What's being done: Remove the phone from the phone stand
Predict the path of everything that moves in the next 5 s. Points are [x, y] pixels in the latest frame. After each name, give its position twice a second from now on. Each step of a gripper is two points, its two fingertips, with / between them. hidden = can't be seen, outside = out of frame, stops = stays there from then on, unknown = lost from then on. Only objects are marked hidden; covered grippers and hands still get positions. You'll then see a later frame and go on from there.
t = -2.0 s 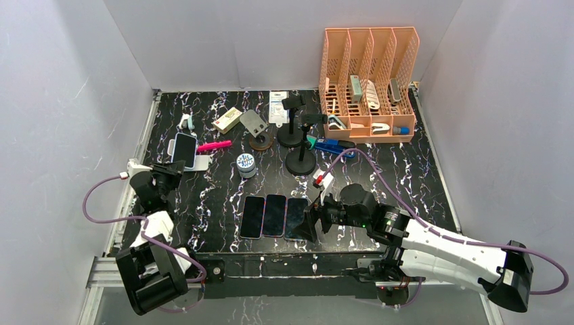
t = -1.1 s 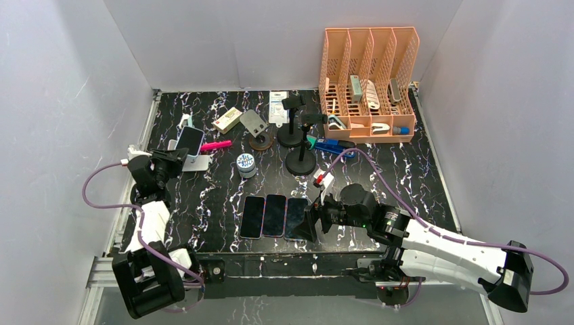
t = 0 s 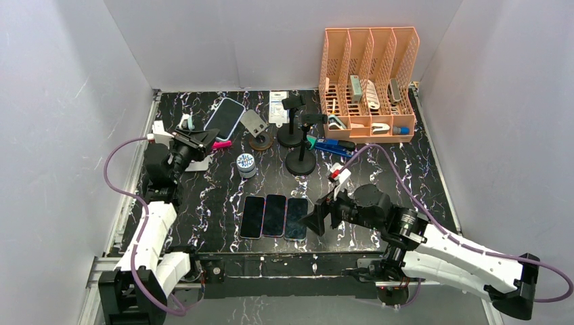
phone in light blue case: [224, 119] [251, 137] [264, 163] [269, 182] [269, 191] [269, 195] [266, 203] [267, 209] [269, 207] [272, 202] [275, 190]
robot's left gripper: [217, 131]/[217, 129] [241, 149]/[242, 147] [248, 174]/[248, 173] [254, 190]/[254, 190] [252, 197]/[252, 198] [251, 200]/[250, 201] [248, 203]/[248, 204] [249, 201]/[248, 203] [253, 198]/[252, 199] [253, 197]/[252, 198] [235, 175]/[236, 176]
robot's right gripper: [300, 219]/[315, 203] [308, 217]/[325, 204] [310, 214]/[328, 203] [308, 213]/[324, 201] [294, 212]/[305, 197] [289, 208]/[299, 192] [287, 199]/[292, 184] [288, 204]/[286, 194] [290, 209]/[287, 203] [287, 208]/[287, 207] [291, 203]/[291, 203]

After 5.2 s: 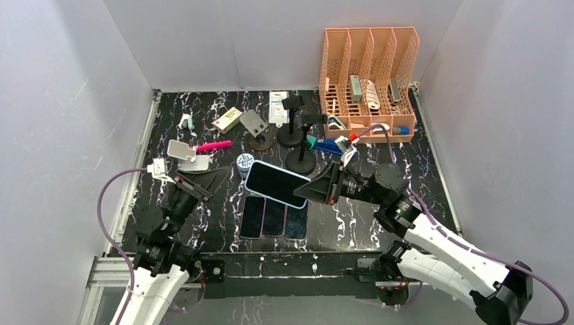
phone in light blue case: [277, 184] [272, 167] [264, 157] [258, 157] [252, 159] [253, 161] [257, 172] [263, 187] [265, 196] [266, 205] [266, 204]
robot's left gripper: [228, 168]/[230, 165] [234, 152]/[238, 148] [239, 149]/[241, 149] [243, 152]/[243, 153] [246, 153]/[246, 153] [247, 153]/[247, 153] [250, 159]/[250, 159] [262, 184]/[262, 185] [265, 193]/[264, 193] stops
robot's right gripper: [294, 190]/[294, 189] [292, 169]/[292, 169] [275, 166]/[276, 166] [267, 166]/[267, 166] [263, 169]/[263, 169] [263, 170]/[263, 170] [268, 180]/[273, 178] [287, 203]/[293, 194] [275, 207]/[277, 201] [271, 202]/[271, 200] [270, 203]/[270, 201]

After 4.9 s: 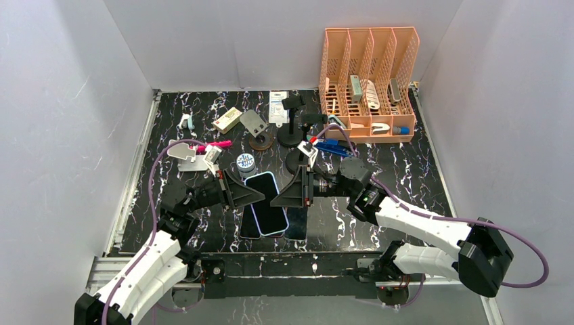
phone in light blue case: [266, 204] [266, 204] [267, 205] [268, 207] [273, 212] [293, 214] [312, 225] [322, 218] stops
robot's left gripper: [266, 194]/[265, 195] [266, 194]/[265, 195] [266, 195]/[265, 195] [266, 192]/[265, 194] [263, 187]/[264, 190] [241, 175]/[253, 177] [230, 172]/[248, 173] [223, 165]/[243, 170] [228, 167]/[247, 173] stops
robot's right gripper: [270, 202]/[270, 201] [270, 203]/[270, 202] [269, 204]/[270, 203] [271, 207]/[271, 206] [276, 209]/[277, 209] [296, 212]/[297, 211] [314, 225]/[316, 224] [323, 216]/[326, 216] stops

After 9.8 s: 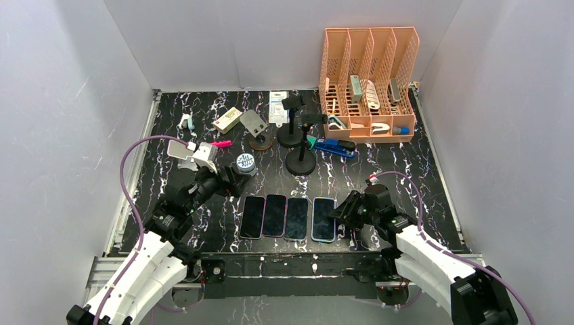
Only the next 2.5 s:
robot's right gripper: [330, 214]/[336, 219] [327, 214]/[333, 219] [325, 214]/[332, 218] [323, 214]/[329, 217] [324, 214]/[333, 218] [332, 201]/[343, 205]

